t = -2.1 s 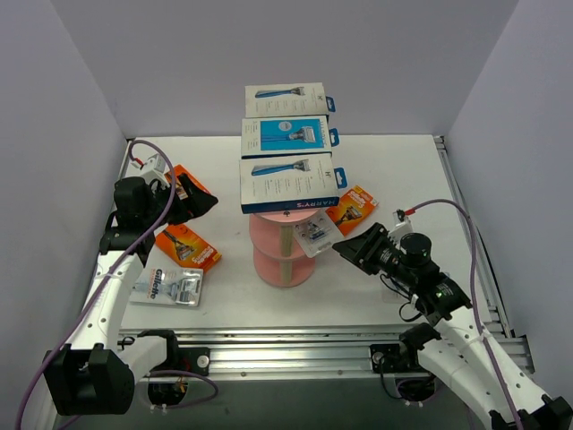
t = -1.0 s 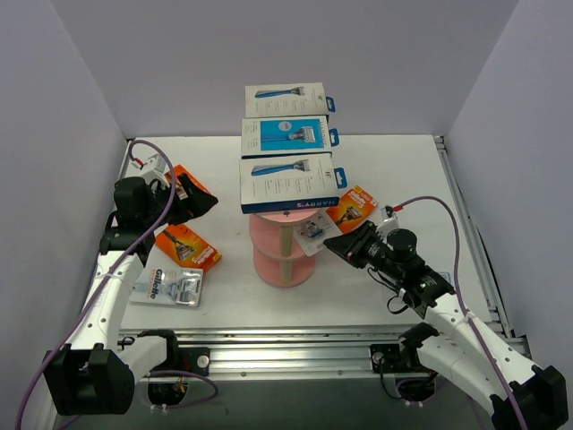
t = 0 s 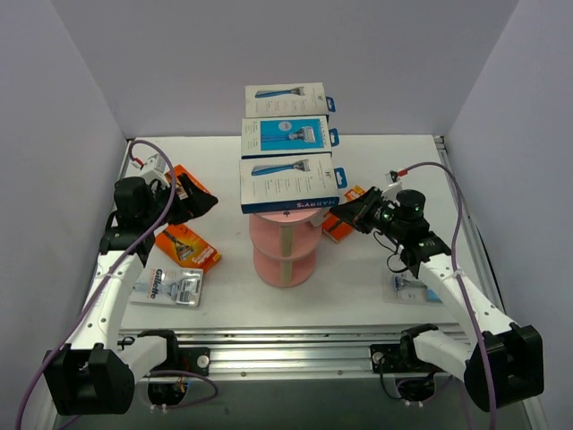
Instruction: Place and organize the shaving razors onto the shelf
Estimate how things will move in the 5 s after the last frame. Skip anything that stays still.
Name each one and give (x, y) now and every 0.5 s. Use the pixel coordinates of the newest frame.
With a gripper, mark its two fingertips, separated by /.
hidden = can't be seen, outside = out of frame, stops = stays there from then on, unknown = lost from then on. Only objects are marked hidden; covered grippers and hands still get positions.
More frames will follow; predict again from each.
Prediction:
robot's left gripper: (194, 206)/(216, 198) (194, 206)/(216, 198) (194, 206)/(216, 198) (194, 206)/(216, 198) (194, 206)/(216, 198) (195, 206)/(216, 199) (195, 206)/(216, 199) (196, 206)/(217, 199) (196, 206)/(217, 199) (198, 206)/(218, 198) (206, 186)/(224, 176)
robot's right gripper: (330, 209)/(331, 211) (322, 206)/(323, 208) (320, 196)/(320, 198) (324, 183)/(327, 189) (333, 187)/(339, 193) (335, 181)/(340, 186) (327, 175)/(333, 180) (321, 168)/(326, 172) (317, 161)/(322, 166) (313, 162)/(318, 167) (313, 163)/(318, 167)

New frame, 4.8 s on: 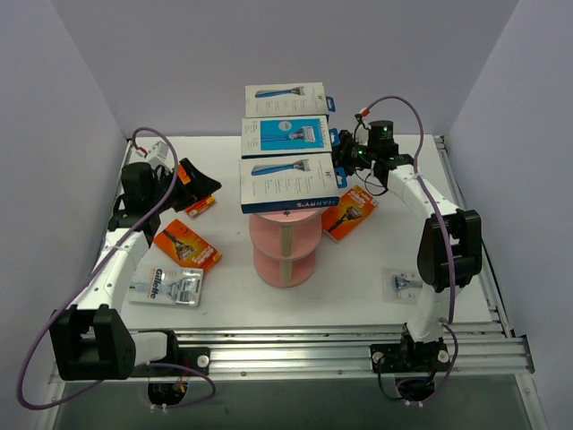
robot's left gripper: (200, 194)/(219, 184) (223, 178)/(241, 168) (234, 179)/(252, 168) (236, 177)/(253, 167) (237, 174)/(254, 163) (238, 170)/(254, 160) (239, 168)/(255, 158) (239, 167)/(255, 157) (239, 168)/(256, 158) (237, 164)/(253, 154) (211, 161)/(229, 153)
robot's right gripper: (313, 163)/(318, 167) (313, 163)/(318, 167) (313, 163)/(319, 167) (312, 163)/(318, 167) (311, 157)/(317, 161) (310, 156)/(316, 160) (310, 154)/(315, 158) (311, 153)/(318, 159) (314, 152)/(322, 158) (319, 150)/(327, 156) (345, 164)/(354, 172)

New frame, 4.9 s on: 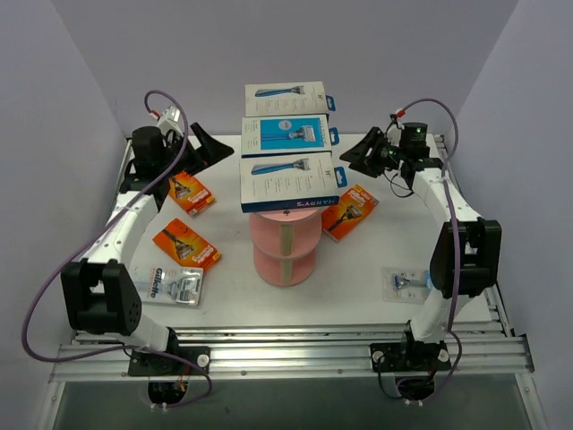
clear and blue razor blister pack: (417, 286) (417, 286) (417, 286) (417, 286) (417, 286) (417, 285) (412, 269) (391, 247) (377, 236) stops
robot's left gripper: (215, 160)/(232, 151) (205, 193)/(229, 191) (205, 198)/(231, 199) (203, 199)/(229, 200) (203, 201)/(230, 202) (202, 202)/(229, 203) (202, 203)/(229, 204) (199, 205)/(227, 206) stops
robot's right gripper: (341, 158)/(350, 166) (369, 203)/(389, 217) (379, 238)/(401, 256) (386, 257)/(409, 281) (386, 271)/(409, 296) (386, 267)/(407, 290) (383, 261)/(404, 276) (354, 237)/(368, 242) (358, 229)/(376, 234) (356, 230)/(381, 246) (363, 235)/(375, 245)

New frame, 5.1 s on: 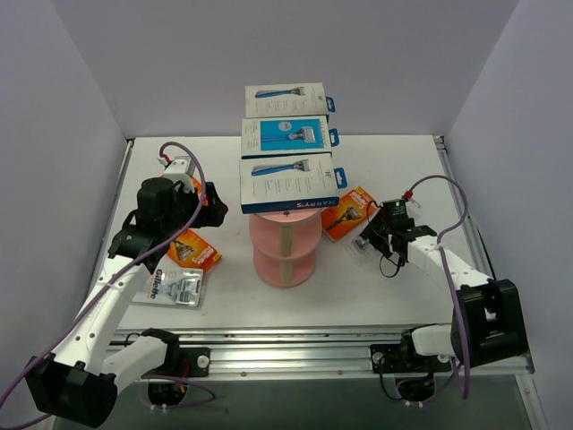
clear and blue razor blister pack: (378, 234) (378, 234) (376, 233) (377, 237) (388, 242) (376, 234) (357, 234) (347, 241) stops
robot's right gripper: (364, 235)/(376, 245) (364, 236)/(375, 244) (367, 235)/(375, 241) (371, 239)/(376, 242) (385, 239)/(390, 241) (374, 237)/(380, 239) (355, 233)/(361, 233) (342, 237)/(360, 236) (347, 234)/(368, 238) (344, 253)/(361, 261) (342, 260)/(361, 267)

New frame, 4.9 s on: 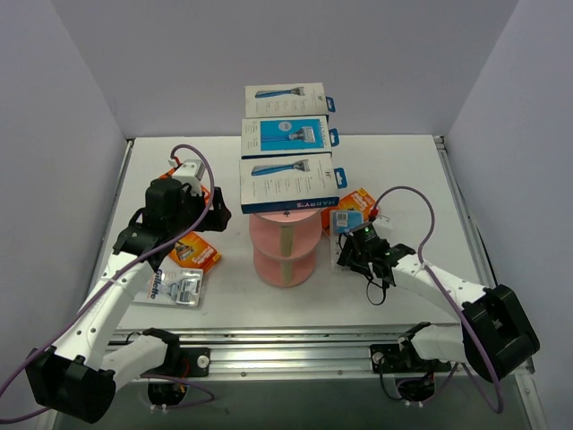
clear and blue razor blister pack: (347, 241) (347, 239) (345, 235) (343, 230) (346, 235) stops
robot's right gripper: (342, 260)/(361, 267) (339, 257)/(358, 263) (338, 253)/(354, 256) (345, 244)/(361, 244) (352, 241)/(375, 243) (359, 244)/(377, 254) (349, 259)/(357, 267) (344, 259)/(347, 264) (344, 260)/(346, 264) (358, 258)/(360, 262) (372, 257)/(375, 261)

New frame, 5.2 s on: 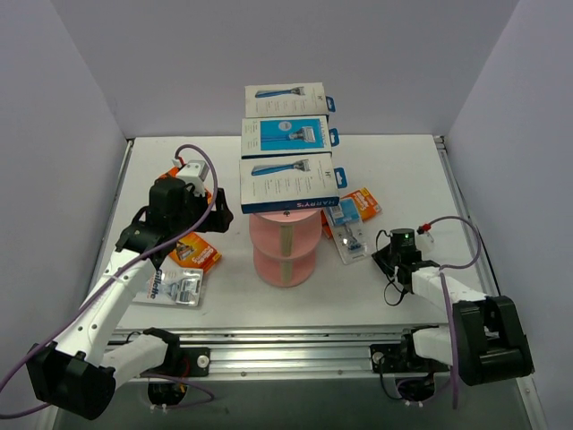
clear and blue razor blister pack: (347, 230) (346, 227) (346, 223) (345, 223) (345, 223) (345, 223) (344, 223) (343, 220) (343, 213) (345, 204) (350, 198)
robot's right gripper: (374, 254)/(377, 258) (373, 243)/(376, 247) (382, 221)/(385, 225) (378, 223)/(386, 234) (373, 231)/(380, 241) (371, 230)/(375, 239) (369, 229)/(372, 236) (370, 229)/(371, 232) (375, 215)/(376, 217) (377, 201)/(378, 203) (379, 190)/(380, 192)

